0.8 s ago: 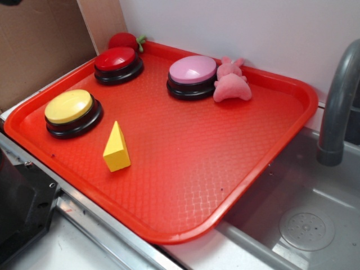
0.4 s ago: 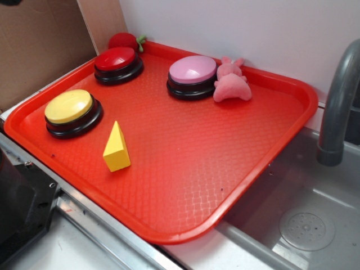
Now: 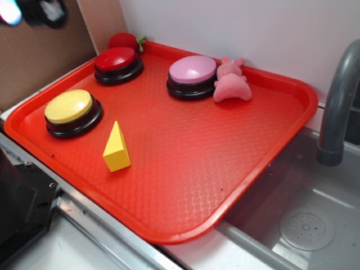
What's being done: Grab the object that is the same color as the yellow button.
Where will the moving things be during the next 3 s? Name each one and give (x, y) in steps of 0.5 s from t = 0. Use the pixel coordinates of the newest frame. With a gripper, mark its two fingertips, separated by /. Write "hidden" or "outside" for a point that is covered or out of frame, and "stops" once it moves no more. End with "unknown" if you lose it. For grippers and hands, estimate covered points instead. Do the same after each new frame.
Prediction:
yellow wedge block: (116, 150) (116, 150) (116, 150) (118, 151) (114, 142) (117, 73) (119, 32)
robot's right gripper: (23, 31)/(59, 31) (81, 103)/(127, 94) (101, 157)/(145, 149) (117, 167)/(151, 158) (112, 154)/(142, 149) (119, 79)/(146, 82) (109, 2)/(131, 0)

